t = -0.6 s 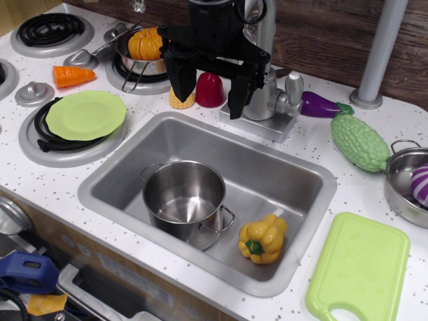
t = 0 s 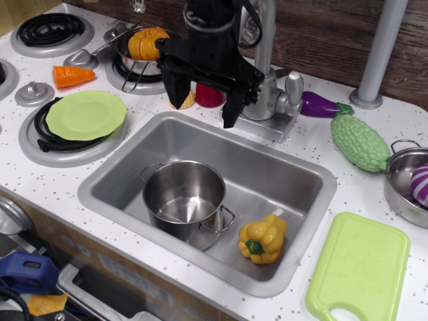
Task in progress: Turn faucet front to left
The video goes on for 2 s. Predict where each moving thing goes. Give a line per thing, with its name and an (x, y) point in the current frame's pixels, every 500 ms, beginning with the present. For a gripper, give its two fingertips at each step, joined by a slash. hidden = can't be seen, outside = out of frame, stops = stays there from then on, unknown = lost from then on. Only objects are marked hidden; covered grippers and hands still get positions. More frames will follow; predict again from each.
black robot gripper: (177, 109)/(227, 128) (189, 88)/(236, 109) (187, 69)/(224, 86) (185, 50)/(213, 63) (183, 30)/(201, 39)

